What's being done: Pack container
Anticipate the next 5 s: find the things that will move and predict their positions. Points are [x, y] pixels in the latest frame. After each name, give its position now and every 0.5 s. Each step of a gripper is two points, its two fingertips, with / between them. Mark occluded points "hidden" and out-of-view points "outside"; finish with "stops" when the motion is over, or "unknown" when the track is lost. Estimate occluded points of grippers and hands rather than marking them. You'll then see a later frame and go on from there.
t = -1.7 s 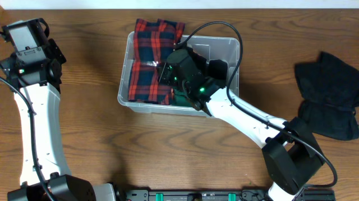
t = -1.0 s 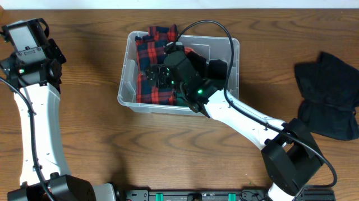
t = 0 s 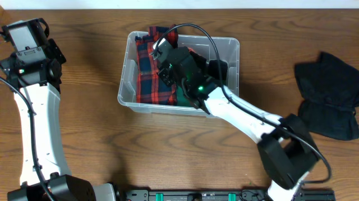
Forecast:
robot's right gripper: [160, 60]/[165, 55] [164, 66]/[166, 65] [162, 45]/[162, 45] [173, 39]/[173, 39] [174, 55]/[174, 55] [178, 48]/[179, 47] [210, 62]/[210, 62] [301, 74]/[301, 74] outside outside [349, 113]/[354, 121]

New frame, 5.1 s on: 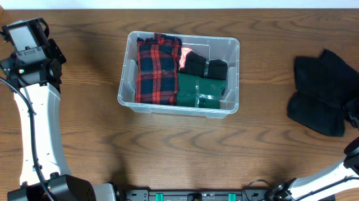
large black garment: [323, 92] [318, 89] [314, 86] [311, 84] [311, 84] [307, 82] [303, 81] [281, 69] [246, 51] [212, 34] [203, 47]
robot's right gripper: [345, 110]/[349, 118] [327, 103]/[330, 111] [348, 82]/[358, 100] [330, 84]/[341, 104] [325, 80]/[333, 98] [319, 84]/[322, 91] [315, 84]/[316, 85] [310, 46]/[310, 46] [246, 33]/[247, 33] [227, 25]/[228, 25] [205, 37]/[206, 38]

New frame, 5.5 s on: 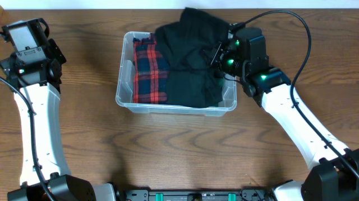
large black garment: [195, 61] [195, 64] [195, 67] [196, 69] [196, 69] [196, 69] [197, 69] stops
robot's right gripper: [205, 50]/[206, 51] [208, 56]/[209, 57] [211, 64]/[212, 64] [205, 71]/[221, 67] [216, 54]/[228, 50] [219, 50]/[219, 50] [215, 60]/[215, 60] [212, 40]/[212, 40] [197, 41]/[197, 41] [191, 56]/[191, 56] [201, 33]/[201, 33]

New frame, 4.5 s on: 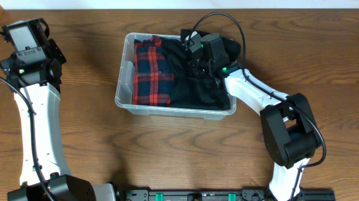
robot's right gripper: [191, 56]/[191, 56] [201, 33]/[201, 33] [217, 44]/[217, 44] [217, 52]/[217, 52] [217, 51]/[217, 51] [209, 33]/[209, 33] [204, 50]/[204, 50] [186, 38]/[188, 37] [180, 62]/[181, 60] [209, 43]/[209, 43] [239, 44]/[239, 44]

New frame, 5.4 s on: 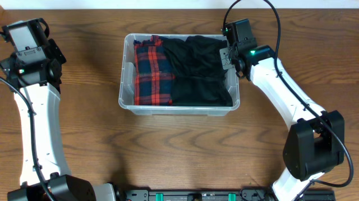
robot's right gripper: [233, 53]/[233, 53] [229, 55]/[229, 55] [222, 57]/[223, 57] [205, 52]/[228, 45] [201, 77]/[212, 71] [201, 94]/[209, 89] [194, 95]/[209, 86] [186, 82]/[208, 70] [178, 69]/[200, 57] [173, 80]/[193, 67] [187, 54]/[216, 37]

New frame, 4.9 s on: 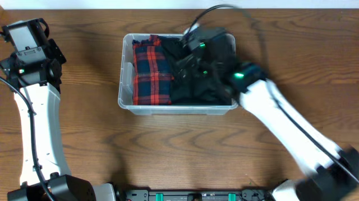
robot's right gripper: [180, 61]/[205, 45] [225, 53]/[262, 38] [245, 61]/[286, 44] [245, 63]/[286, 46] [251, 95]/[289, 82] [233, 99]/[264, 87] [232, 110]/[261, 98] [241, 113]/[270, 104] [250, 116]/[280, 110] [260, 113]/[290, 111] [260, 113]/[290, 111]

